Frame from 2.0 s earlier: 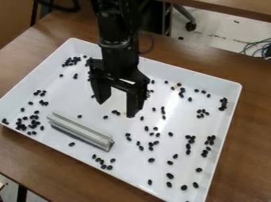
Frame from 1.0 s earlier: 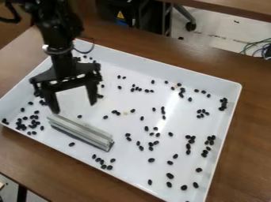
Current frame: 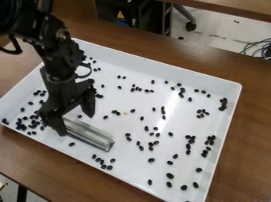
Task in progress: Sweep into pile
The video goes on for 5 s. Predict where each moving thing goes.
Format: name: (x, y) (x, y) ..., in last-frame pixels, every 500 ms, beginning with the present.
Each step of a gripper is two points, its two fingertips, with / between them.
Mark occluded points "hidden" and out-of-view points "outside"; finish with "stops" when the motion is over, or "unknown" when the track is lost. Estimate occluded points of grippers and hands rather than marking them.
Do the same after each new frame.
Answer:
silver aluminium bar: (80, 131) (85, 129) (88, 118) (78, 104) (68, 90) (58, 77) (57, 73) (70, 71) (90, 70) (160, 95) (188, 111)
black beans: (128, 116) (128, 116) (128, 116) (128, 116) (128, 116) (128, 116) (128, 116) (129, 117) (130, 117) (137, 120) (145, 124)
black robot gripper: (63, 135)/(91, 117) (74, 139)/(95, 123) (79, 126)/(98, 117) (70, 110)/(87, 106) (60, 95)/(76, 95) (51, 80)/(66, 84) (51, 75)/(65, 80) (63, 74)/(77, 79) (83, 73)/(96, 78) (155, 99)/(168, 105) (180, 113)/(194, 121)

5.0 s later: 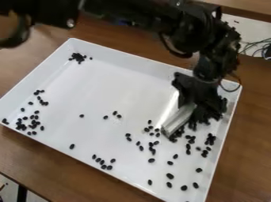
silver aluminium bar: (188, 111) (156, 121) (95, 98) (72, 85) (76, 78) (71, 76) (65, 83) (57, 93) (62, 97) (109, 111) (159, 133)
black beans: (145, 124) (147, 126) (147, 126) (147, 126) (147, 126) (147, 126) (147, 126) (147, 127) (147, 127) (151, 128) (156, 132)
black robot gripper: (180, 113)/(194, 121) (150, 121)/(163, 131) (97, 97)/(104, 106) (77, 84)/(81, 93) (79, 78)/(83, 87) (73, 77)/(77, 86) (68, 84)/(71, 93) (59, 95)/(64, 104) (58, 95)/(70, 103) (104, 108)/(117, 115) (153, 128)/(168, 135)

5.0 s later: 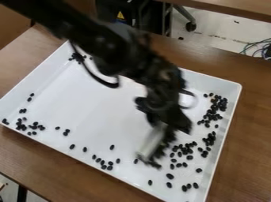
silver aluminium bar: (159, 133) (153, 140) (125, 135) (92, 123) (78, 121) (75, 122) (120, 140) (157, 156) (163, 159) (139, 146) (141, 127)
black beans: (156, 132) (158, 134) (160, 135) (160, 135) (159, 135) (160, 135) (161, 136) (164, 137) stops
black robot gripper: (153, 128)/(168, 135) (146, 138)/(161, 146) (118, 134)/(132, 143) (85, 123)/(99, 131) (72, 121)/(85, 128) (69, 123)/(83, 130) (114, 139)/(128, 145) (151, 154)/(167, 160) (157, 158)/(173, 164) (133, 146)/(147, 153) (135, 128)/(148, 135)

